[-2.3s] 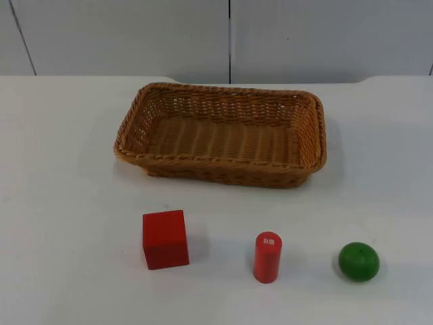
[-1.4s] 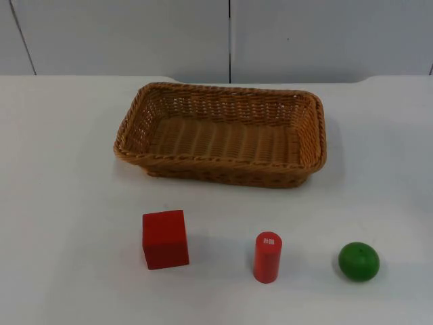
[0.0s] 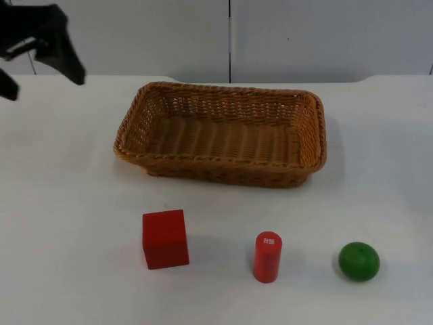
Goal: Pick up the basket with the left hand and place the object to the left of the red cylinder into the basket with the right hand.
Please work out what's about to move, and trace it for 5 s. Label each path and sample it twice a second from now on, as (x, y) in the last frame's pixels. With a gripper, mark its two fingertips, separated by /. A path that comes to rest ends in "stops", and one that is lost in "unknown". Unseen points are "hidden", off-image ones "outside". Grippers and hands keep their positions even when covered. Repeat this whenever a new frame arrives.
brown wicker basket: (221, 134) (225, 135) (229, 136) (225, 130) (188, 95) (152, 59) (117, 51) (84, 62) (50, 74) (43, 76) (43, 85)
left gripper: (81, 83)/(14, 98) (107, 106)/(59, 117) (132, 130)/(104, 135) (143, 142)/(130, 144) (95, 112)/(81, 115) (48, 82)/(32, 86) outside outside outside outside outside
right gripper: outside outside outside outside outside outside outside outside (236, 260)/(256, 221) (180, 257)/(193, 214) (159, 275)/(169, 226)

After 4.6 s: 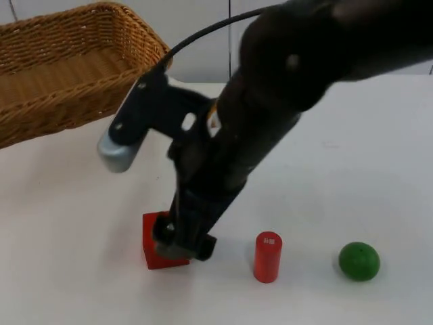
brown wicker basket: (43, 77) (43, 87) (43, 90) (43, 93) (45, 98) (47, 102) (48, 107) (49, 109) (49, 110) (50, 111) (61, 137)
red cube: (165, 239) (165, 239) (160, 204) (169, 83) (105, 66) (66, 69) (67, 103) (68, 106) (69, 107) (70, 108) (84, 133)
right gripper: (166, 256)/(178, 213) (158, 280)/(167, 229) (153, 238)/(166, 193) (154, 112)/(175, 73) (87, 87)/(113, 55) (43, 75)/(77, 44) (31, 83)/(80, 45) outside outside (99, 28)/(112, 0) (237, 89)/(242, 60)

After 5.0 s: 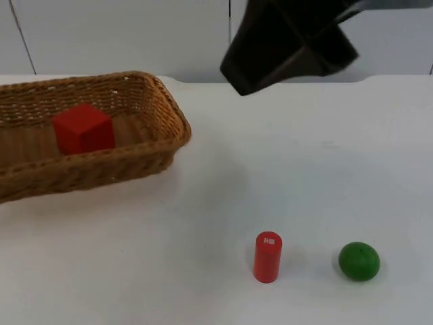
brown wicker basket: (61, 137) (101, 161) (124, 176) stops
red cube: (84, 133) (126, 159) (152, 175) stops
left gripper: outside outside (34, 161)/(19, 173) (12, 95)/(0, 118) outside outside outside outside outside outside outside
right gripper: (237, 89)/(242, 60) (243, 95)/(247, 66) (247, 74)/(252, 45) (247, 38)/(254, 10) outside outside outside outside outside outside outside

